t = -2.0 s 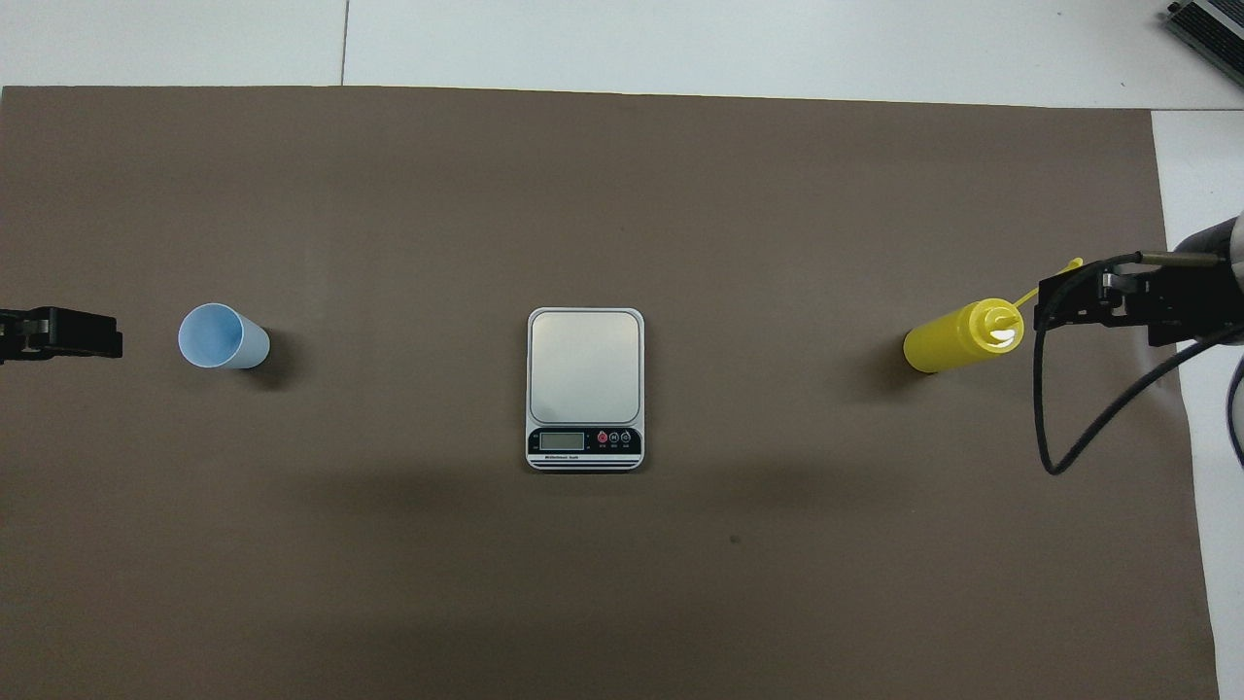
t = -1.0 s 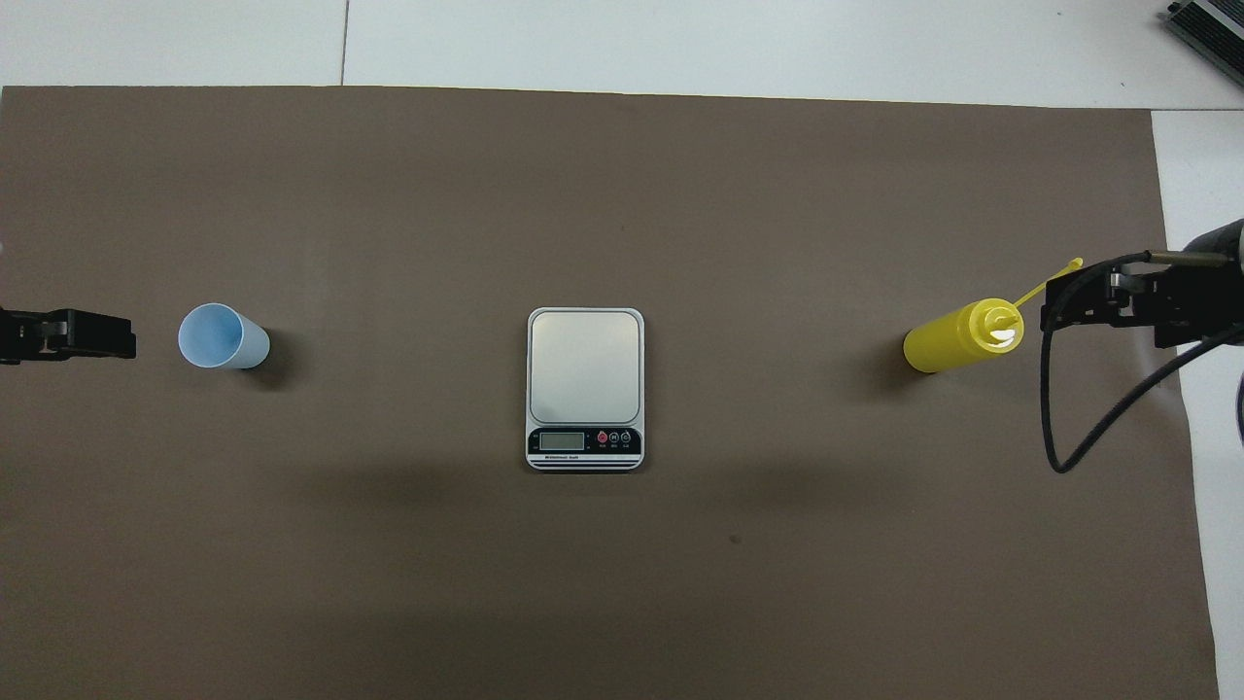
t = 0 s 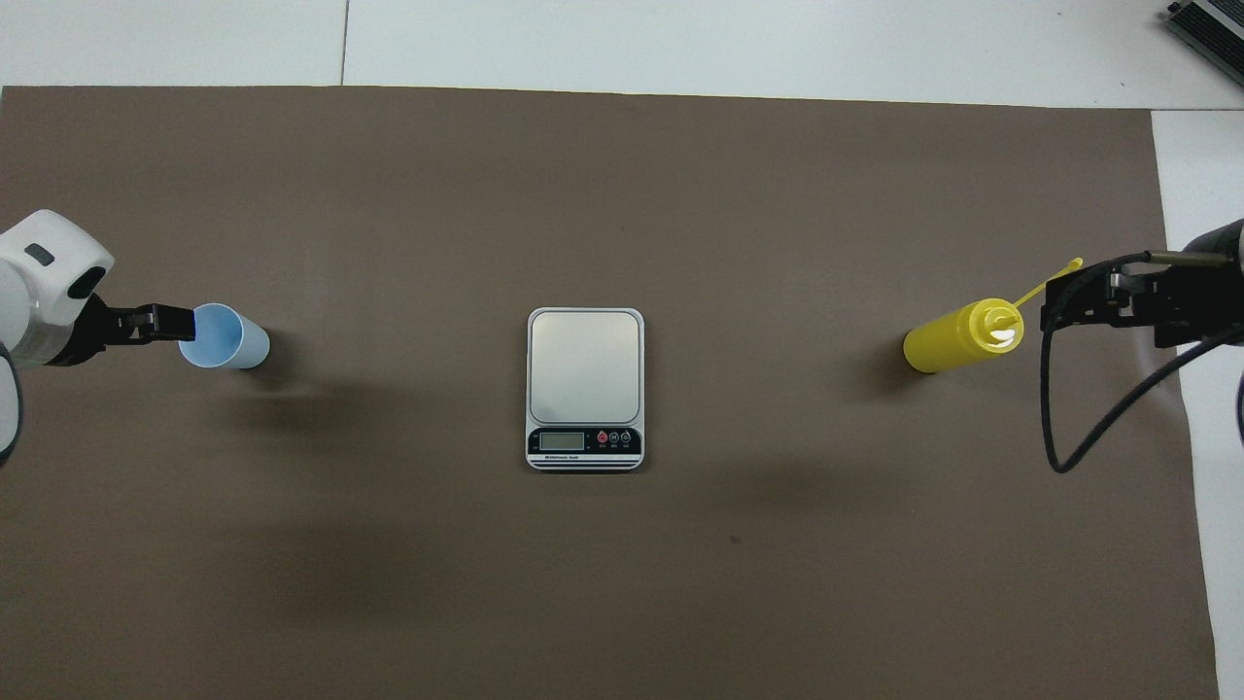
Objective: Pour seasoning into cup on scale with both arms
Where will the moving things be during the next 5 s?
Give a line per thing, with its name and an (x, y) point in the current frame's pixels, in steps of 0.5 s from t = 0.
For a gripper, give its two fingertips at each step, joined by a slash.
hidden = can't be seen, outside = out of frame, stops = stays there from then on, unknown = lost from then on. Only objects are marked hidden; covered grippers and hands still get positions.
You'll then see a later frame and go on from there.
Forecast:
light blue cup: (224, 338) (224, 338) (224, 338) (224, 338) (225, 342) (227, 344) (238, 351) (255, 344) (314, 311) (388, 310) (457, 306)
robot's left gripper: (181, 328)/(96, 338) (185, 331)/(106, 344) (211, 351)/(136, 364) (214, 354)/(140, 366) (217, 361)/(157, 372) (221, 357)/(189, 365) (215, 356)/(204, 358) (228, 351)/(225, 352) (288, 322)/(286, 323) (366, 327)/(364, 329) (438, 327)/(436, 329)

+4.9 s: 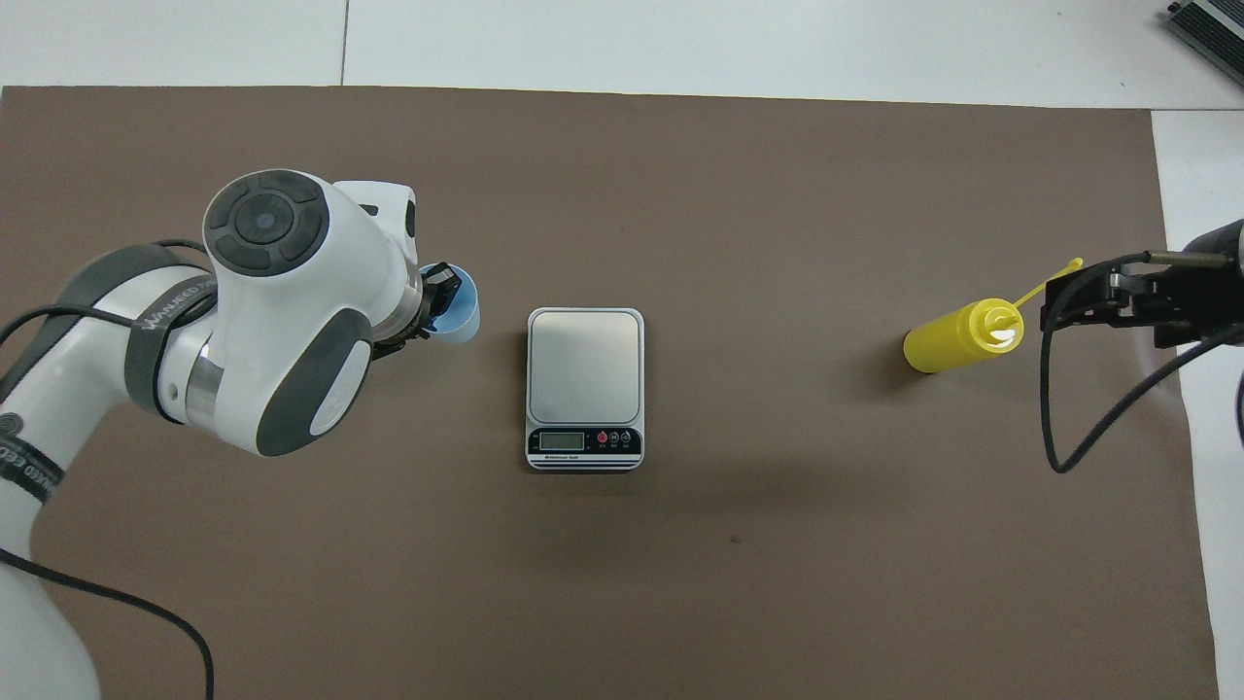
light blue cup: (447, 303) (508, 321) (547, 334) (564, 333) stops
robot's left gripper: (426, 324)/(424, 326) (489, 343)/(487, 345) (526, 356)/(524, 358) (545, 353)/(543, 355) (550, 354)/(543, 361) (554, 338)/(529, 364) (525, 292)/(498, 323) (405, 256)/(368, 284) (201, 244)/(149, 264) (138, 261)/(79, 272) (171, 297)/(105, 310)
robot's right gripper: (1158, 333)/(1050, 318) (1158, 333)/(1050, 318) (1158, 333)/(1050, 318) (1160, 333)/(1052, 318) (1167, 336)/(1059, 320) (1146, 334)/(1042, 324) (1145, 320)/(1060, 338) (1119, 312)/(1058, 352) (1097, 322)/(1055, 370) (1057, 310)/(1023, 363) (1027, 305)/(994, 361)

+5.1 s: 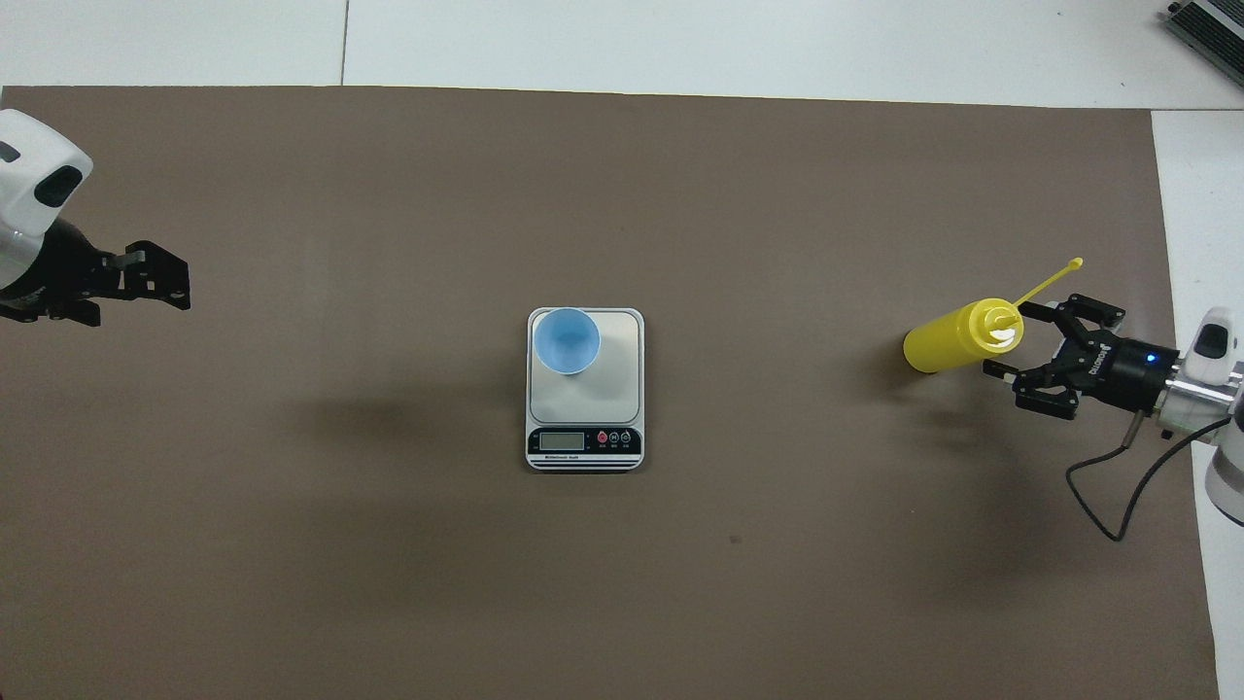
yellow squeeze bottle: (964, 334) (962, 336) (957, 335) (956, 333) (933, 309) (864, 285) (770, 291) (738, 301) (738, 312) (731, 307) (689, 295)
robot's left gripper: (176, 297)/(93, 312) (174, 291)/(76, 308) (133, 314)/(25, 333) (134, 319)/(26, 338) (138, 321)/(31, 340) stops
robot's right gripper: (1013, 308)/(981, 362) (959, 312)/(934, 365) (945, 308)/(920, 362) (937, 310)/(920, 345) (923, 287)/(906, 317) (847, 274)/(831, 306) (764, 282)/(747, 315) (747, 287)/(735, 323) (748, 291)/(743, 329) (739, 282)/(737, 321) (702, 268)/(702, 306)

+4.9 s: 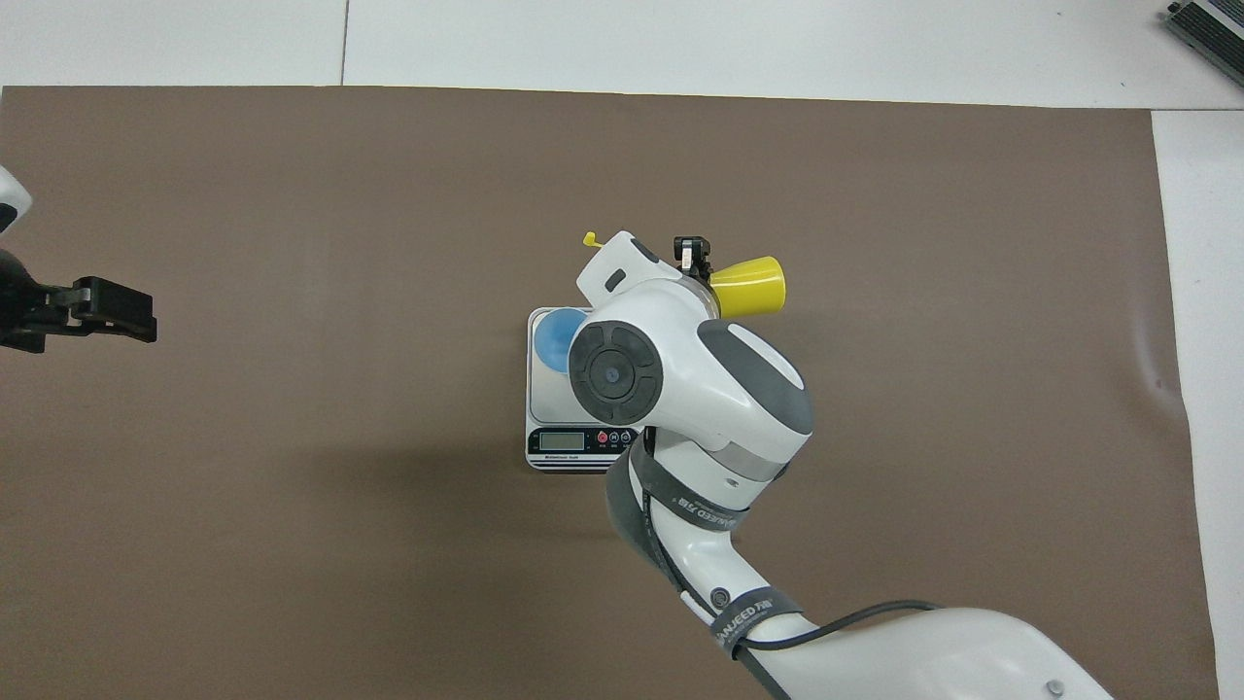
yellow squeeze bottle: (692, 296) (674, 291) (667, 286) (664, 291) (664, 300) (671, 301) (672, 305) (690, 305) (730, 284) (791, 263) (895, 257)
robot's right gripper: (705, 269)/(705, 306) (689, 261)/(692, 298) (669, 256)/(678, 291) (663, 264)/(675, 296) (661, 267)/(676, 297) (667, 270)/(682, 299) (670, 271)/(682, 301) (698, 271)/(696, 306) (742, 274)/(726, 310) (805, 249)/(784, 286) (900, 237)/(880, 273)

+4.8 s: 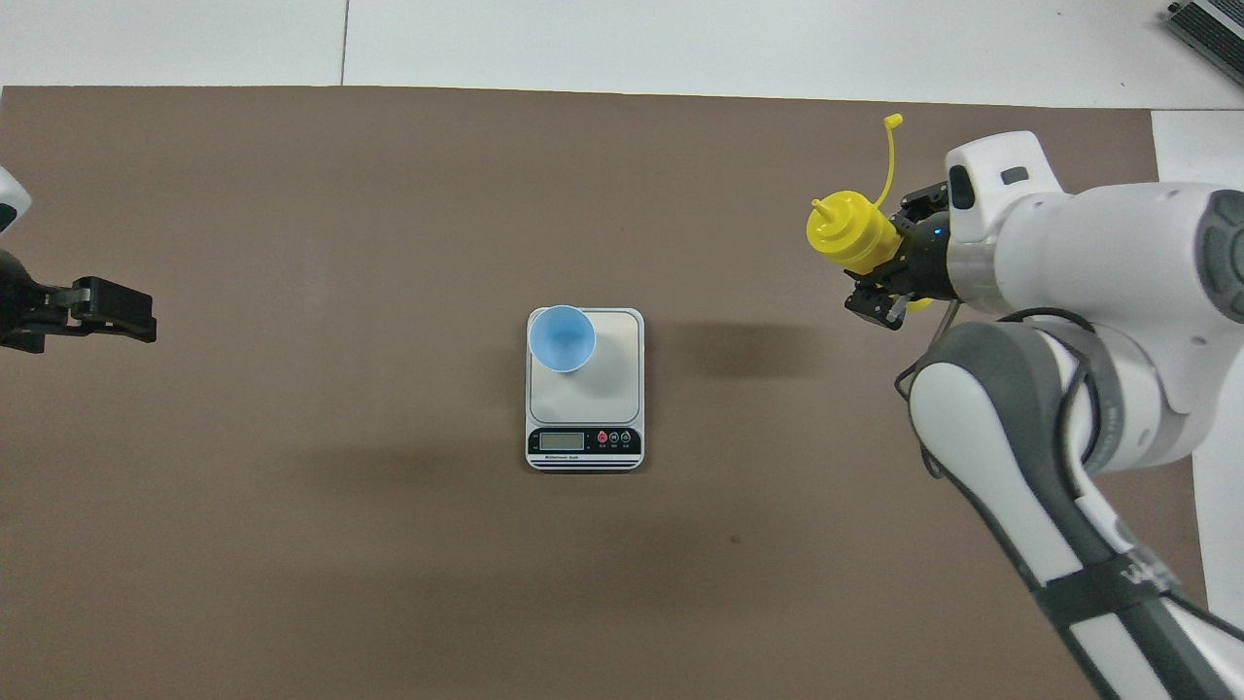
yellow squeeze bottle: (873, 249) (943, 274) (970, 308) (974, 326) (981, 337) stops
robot's right gripper: (869, 235)/(849, 271) (941, 262)/(923, 295) (948, 294)/(932, 325) (957, 312)/(942, 342) (980, 302)/(951, 360) (1018, 333)/(995, 394) (1087, 337)/(1065, 401) (1151, 327)/(1114, 390) (1144, 350)/(1083, 396) (1160, 319)/(1064, 336) (1166, 289)/(1056, 289)

